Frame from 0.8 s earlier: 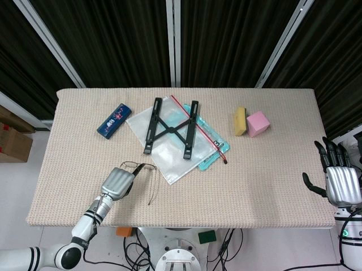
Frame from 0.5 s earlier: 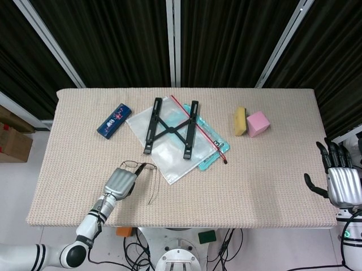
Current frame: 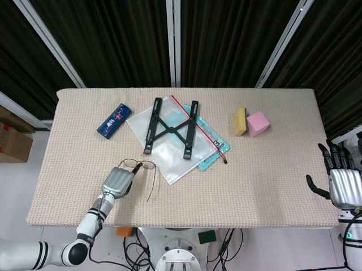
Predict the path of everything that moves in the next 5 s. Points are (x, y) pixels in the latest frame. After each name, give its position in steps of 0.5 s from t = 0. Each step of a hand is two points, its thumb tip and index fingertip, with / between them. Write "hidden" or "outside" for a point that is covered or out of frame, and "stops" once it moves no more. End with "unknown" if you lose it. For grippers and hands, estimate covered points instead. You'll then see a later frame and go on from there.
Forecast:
wire-rimmed eyeglasses: (139, 169) (137, 163) (137, 161) stops
left robot hand: (132, 180)/(141, 163) (130, 173)/(140, 156) (115, 180)/(124, 162) (92, 165)/(97, 146) (120, 165)/(128, 145) (124, 164)/(131, 145) (125, 158)/(132, 135) (161, 187)/(176, 170) (145, 176)/(155, 157) (129, 167)/(136, 148) (123, 169)/(128, 151)

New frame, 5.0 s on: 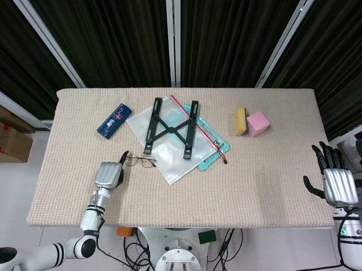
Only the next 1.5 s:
left robot hand: (123, 169)/(128, 151) (123, 168)/(130, 148) (125, 174)/(133, 156) (126, 176)/(134, 158)

